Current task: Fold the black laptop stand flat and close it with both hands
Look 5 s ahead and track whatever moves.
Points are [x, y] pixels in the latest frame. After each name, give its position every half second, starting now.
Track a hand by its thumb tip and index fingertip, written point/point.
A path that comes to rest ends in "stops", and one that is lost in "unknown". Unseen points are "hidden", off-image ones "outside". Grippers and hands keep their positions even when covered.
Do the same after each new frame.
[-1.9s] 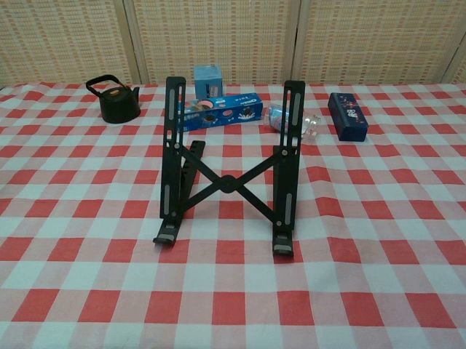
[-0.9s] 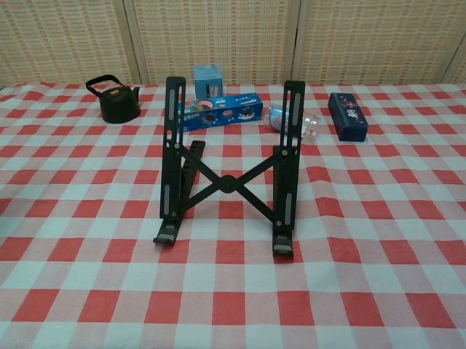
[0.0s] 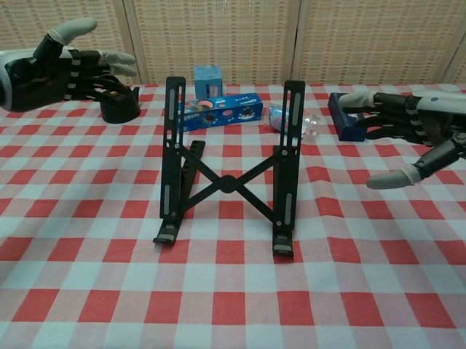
black laptop stand: [229, 170] [229, 170] [229, 170] [214, 169] [202, 182] [197, 186] [197, 189] [198, 190] [198, 195] stops
left robot hand: [96, 23]/[135, 60] [135, 25]/[172, 71] [157, 28]/[196, 81] [143, 9]/[194, 74] [117, 29]/[176, 107] [115, 42]/[175, 124] [119, 44]/[177, 124] [125, 84]/[169, 122] [147, 142]/[188, 148] [154, 160]/[190, 157] [125, 192]/[162, 176]
right robot hand: [367, 183]/[339, 100] [322, 143]/[314, 89] [290, 131]/[295, 92] [285, 132]/[280, 81] [299, 159]/[266, 89] [290, 193]/[252, 119] [277, 238]/[243, 163] [295, 201]/[256, 127] [317, 153]/[276, 83] [325, 145]/[283, 76] [325, 131]/[283, 64]

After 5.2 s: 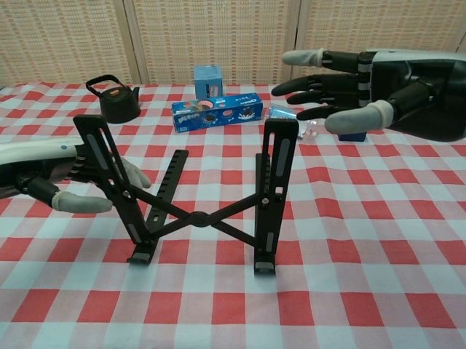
left robot hand: [111, 206]/[149, 185] [125, 230]/[159, 193] [135, 227]/[164, 190] [132, 224]/[159, 188] [132, 226]/[159, 190] [134, 224]/[161, 189] stops
right robot hand: [325, 125]/[282, 58] [331, 131]/[288, 64] [336, 134]/[292, 67] [333, 149]/[287, 80] [322, 205]/[281, 140] [294, 228]/[282, 185] [282, 231]/[275, 192] [284, 227]/[279, 199] [285, 228]/[284, 208] [283, 229]/[285, 210] [278, 227]/[275, 189]

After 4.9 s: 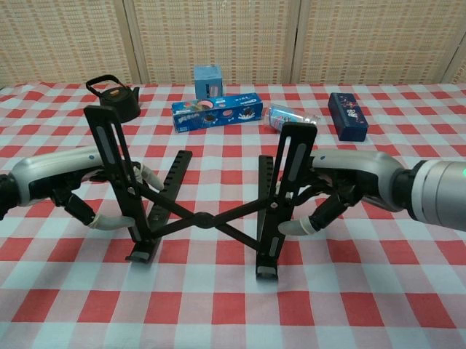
black laptop stand: [206, 196] [204, 195] [199, 198] [205, 186] [210, 211] stops
left robot hand: [135, 222]/[162, 188] [133, 221]/[162, 187] [139, 196]/[165, 149] [120, 156]/[142, 109] [114, 138]/[140, 81] [138, 159]/[178, 103] [153, 169]/[194, 117] [140, 172]/[180, 124] [144, 177]/[184, 128] [147, 182]/[186, 132] [153, 186]/[188, 134]
right robot hand: [278, 228]/[275, 190] [276, 225]/[273, 185] [264, 217]/[249, 140] [260, 159]/[262, 85] [278, 110]/[272, 12] [293, 192]/[226, 97] [284, 220]/[211, 138] [280, 225]/[207, 151] [283, 229]/[211, 162] [280, 234]/[209, 170] [275, 234]/[203, 170]

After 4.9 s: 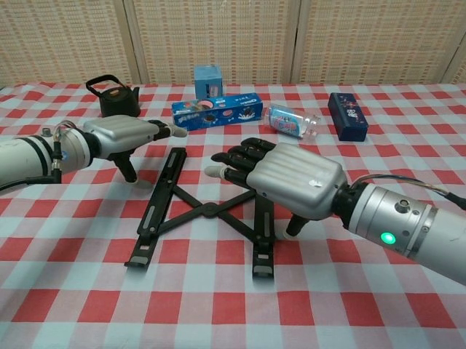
left robot hand: [152, 186]/[188, 134] [155, 188]/[191, 137] [162, 192]/[199, 141] [167, 193]/[200, 139] [156, 183]/[190, 127] [124, 163]/[153, 103] [95, 153]/[122, 91] [87, 155]/[112, 93] [85, 158]/[110, 96] [86, 159]/[110, 97] [79, 150]/[103, 87]
right robot hand: [276, 234]/[204, 171] [272, 233]/[200, 168] [259, 228]/[189, 162] [245, 225]/[177, 154] [236, 222]/[166, 148] [240, 223]/[152, 169] [250, 232]/[152, 208] [251, 240]/[156, 227] [248, 241]/[171, 234] [243, 241]/[187, 234] [248, 218]/[181, 192]

